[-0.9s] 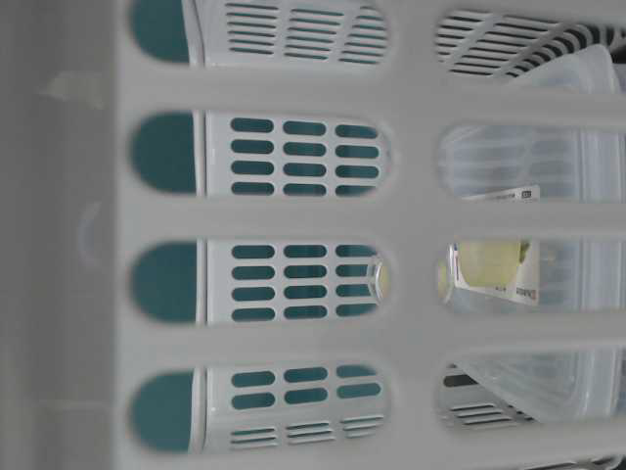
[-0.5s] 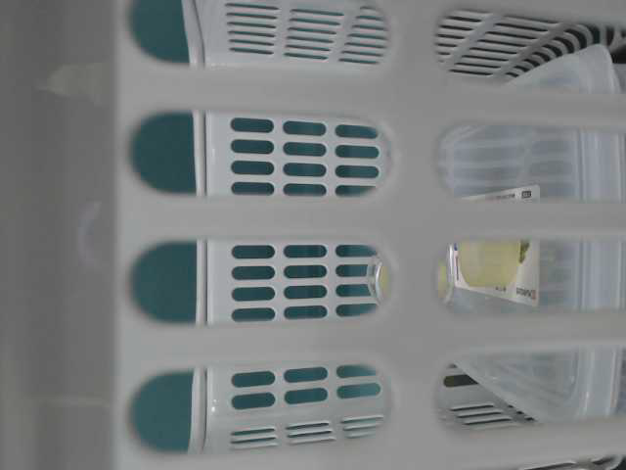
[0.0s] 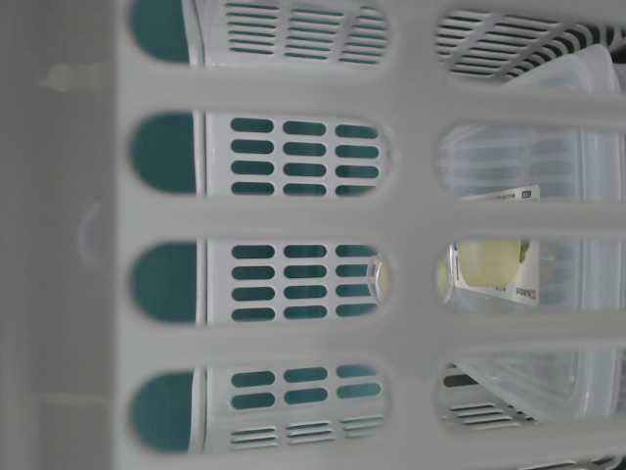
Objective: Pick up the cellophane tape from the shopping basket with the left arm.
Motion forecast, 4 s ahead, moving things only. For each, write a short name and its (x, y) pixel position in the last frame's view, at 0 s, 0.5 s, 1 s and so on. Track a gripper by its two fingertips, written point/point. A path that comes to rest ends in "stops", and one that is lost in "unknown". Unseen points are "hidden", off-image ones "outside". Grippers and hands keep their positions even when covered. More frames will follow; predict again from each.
yellowish cellophane tape roll: (488, 260) (488, 260) (488, 260) (488, 260) (390, 262) (263, 264) (137, 266) stops
black robot gripper: outside (219, 297)/(214, 284) (363, 264)/(349, 253) (497, 247)/(475, 239) (422, 246)/(403, 240) (290, 247)/(277, 242) (158, 249)/(151, 244) stops

